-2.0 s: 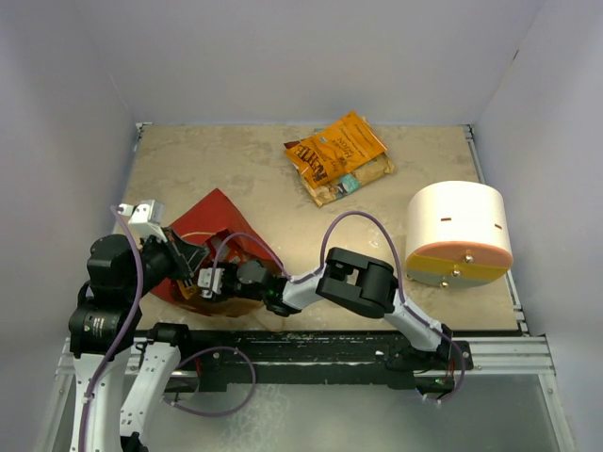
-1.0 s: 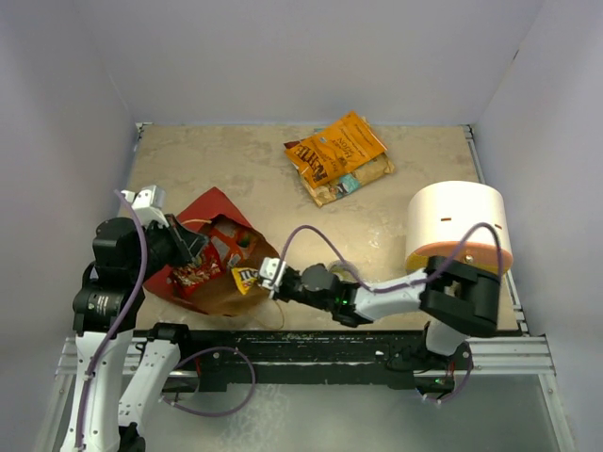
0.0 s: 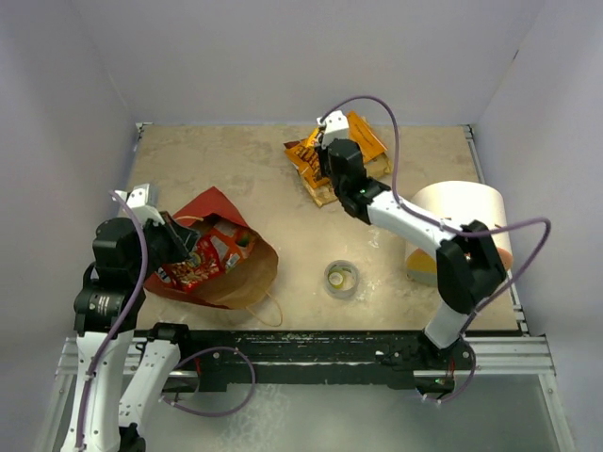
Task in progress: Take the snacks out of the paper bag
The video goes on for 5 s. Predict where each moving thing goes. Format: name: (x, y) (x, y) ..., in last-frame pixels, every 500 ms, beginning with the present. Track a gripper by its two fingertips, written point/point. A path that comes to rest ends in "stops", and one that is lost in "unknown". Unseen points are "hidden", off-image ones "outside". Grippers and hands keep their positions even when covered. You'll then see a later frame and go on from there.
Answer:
small yellow candy packet: (316, 139) hidden hidden (351, 142) stops
red snack packet: (194, 266) (194, 266) (194, 266) (194, 266) (194, 266) (194, 266) (194, 267) (195, 270) (194, 273) (190, 276) (187, 279)
robot's left gripper: (199, 231)/(199, 231) (199, 231)/(199, 231) (198, 231)/(198, 231) (198, 230)/(198, 230) (197, 230)/(197, 230) (198, 231)/(198, 231) (199, 238)/(199, 238) (200, 251)/(200, 251) (203, 249)/(203, 249) (205, 241)/(205, 241) (202, 241)/(202, 241)
robot's right gripper: (325, 150)/(327, 150) (337, 138)/(338, 138) (345, 137)/(345, 137) (341, 137)/(360, 132) (299, 175)/(322, 165) (279, 253)/(295, 233) (241, 285)/(245, 263) (207, 276)/(210, 267) (204, 277)/(207, 263) (201, 267)/(201, 236) (194, 271)/(190, 241)

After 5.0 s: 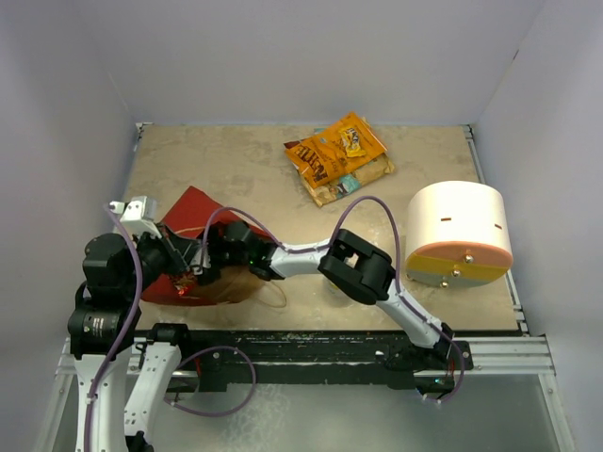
red snack packet: (187, 279) (193, 278) (199, 276) (199, 287) (195, 288) (194, 290) (194, 289) (198, 284) (217, 284) (264, 275) (324, 206)
robot's left gripper: (202, 240)/(202, 240) (211, 238)/(211, 238) (226, 232)/(226, 232) (209, 255)/(209, 255) (207, 252)/(207, 252) (207, 252)/(207, 252) (206, 251)/(206, 251) (205, 251)/(205, 251) (205, 252)/(205, 252) (203, 250)/(203, 250) (201, 248)/(201, 248)
robot's right gripper: (193, 270)/(190, 241) (214, 244)/(227, 219) (246, 239)/(265, 218) (204, 298)/(216, 267) (211, 293)/(210, 260) (195, 290)/(192, 261) (198, 301)/(192, 272) (197, 284)/(196, 278) (211, 277)/(212, 271) (264, 314)/(264, 308) (330, 203)/(335, 200)

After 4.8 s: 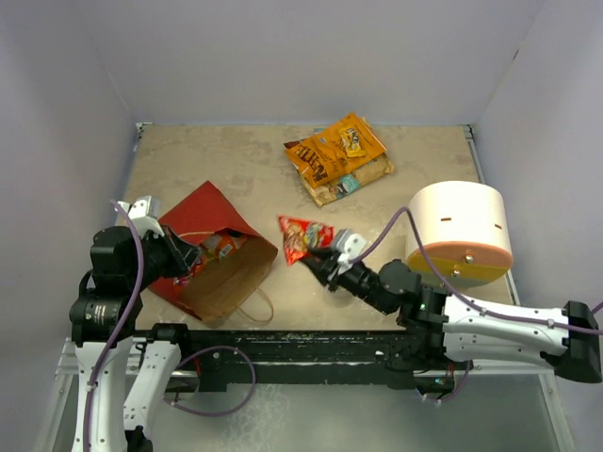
red paper bag: (210, 252) (210, 251) (210, 251) (210, 250) (210, 250) (210, 250) (210, 250) (210, 250) (203, 247) (194, 241) (204, 239)
red snack packet: (304, 238) (362, 146) (347, 144) (333, 144) stops
orange and white snack packet: (220, 247) (220, 247) (220, 247) (220, 247) (220, 247) (220, 247) (219, 247) (219, 246) (211, 242) (200, 237) (209, 235)
robot's left gripper: (201, 248)/(201, 248) (200, 247)/(200, 247) (199, 247)/(199, 247) (199, 247)/(199, 247) (199, 246)/(199, 246) (199, 247)/(199, 247) (199, 247)/(199, 247) (199, 247)/(199, 247) (194, 237)/(194, 237) stops
robot's right gripper: (298, 256)/(302, 250) (339, 141)/(345, 140) (323, 140)/(327, 138) (319, 146)/(323, 144) (316, 145)/(337, 138) (278, 258)/(294, 238) (237, 292)/(242, 264) (222, 267)/(220, 246) (219, 260)/(213, 240) (211, 237)/(210, 228) (225, 225)/(225, 225)

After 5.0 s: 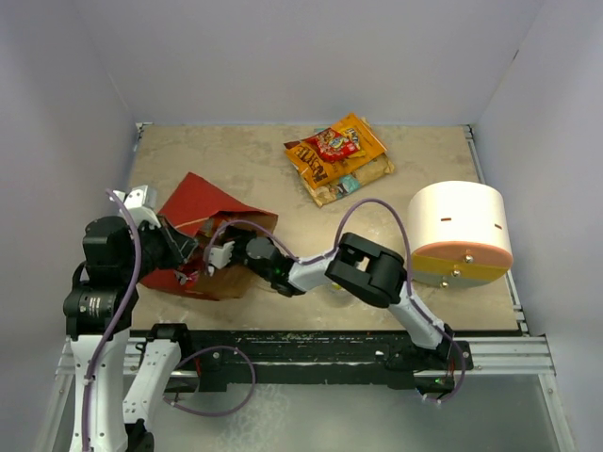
red paper bag: (204, 239) (208, 251) stops
orange and white snack packet: (209, 234) (217, 240) (214, 241) (214, 241) (212, 244) (211, 246) (220, 263) (262, 285) (340, 226) (344, 217) (349, 209)
robot's right gripper: (227, 226)/(227, 226) (221, 232)/(221, 232) (220, 264)/(218, 242) (223, 257)/(219, 236) (217, 239)/(216, 235) (217, 241)/(217, 240) (231, 267)/(231, 265) (277, 292)/(277, 290) (350, 219)/(352, 218) (354, 193)/(356, 192) (331, 201)/(343, 192)

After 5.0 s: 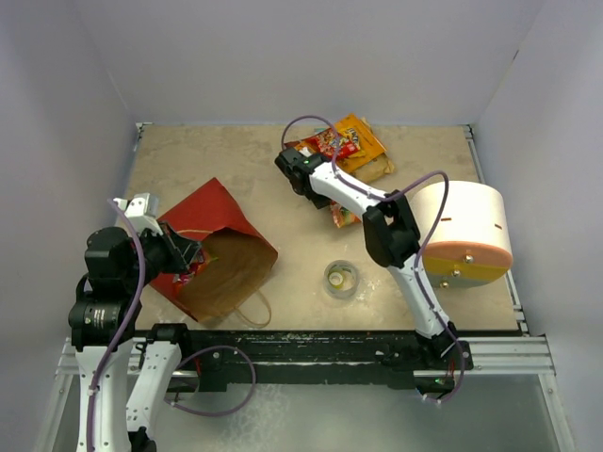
orange and pink Fox's candy packet: (188, 266) (188, 266) (188, 266) (187, 269) (186, 271) (186, 271) hidden (214, 265) (225, 289) (262, 284) (322, 221)
robot's right gripper: (332, 200)/(344, 191) (317, 211)/(336, 201) (274, 280)/(284, 256) (225, 295)/(222, 271) (205, 284)/(198, 261) (193, 264)/(186, 245) (201, 240)/(201, 240) (230, 258)/(230, 258) (249, 283)/(249, 283) (299, 272)/(299, 271) (358, 202)/(358, 202)

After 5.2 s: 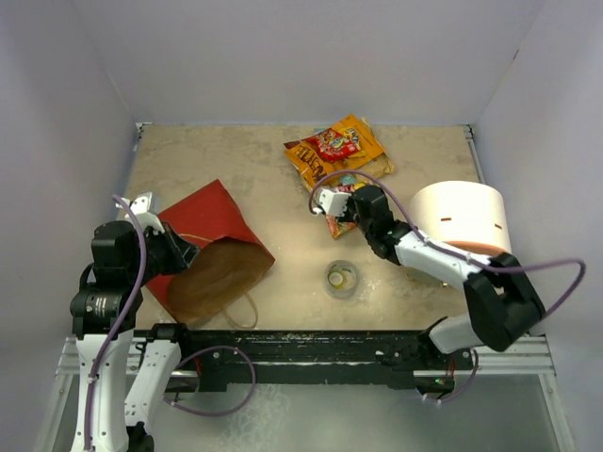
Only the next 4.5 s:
red paper bag: (208, 254) (208, 254) (207, 255) (214, 252) (225, 237) (221, 217) (178, 239) (151, 261) (185, 244) (209, 231)
robot's left gripper: (199, 246)/(199, 246) (199, 247)/(199, 247) (199, 246)/(199, 246) (198, 210)/(198, 210) (221, 157)/(221, 157) (179, 200)/(181, 198) (139, 193)/(172, 175) (113, 187)/(145, 175) (178, 162)/(197, 155) (170, 224)/(196, 206)
robot's right gripper: (360, 195)/(360, 195) (355, 195)/(356, 193) (328, 206)/(344, 185) (321, 228)/(340, 208) (335, 224)/(359, 204) (334, 223)/(359, 205) (347, 199)/(381, 185) (421, 174)/(464, 166) (359, 192)/(395, 182) (310, 212)/(339, 203)

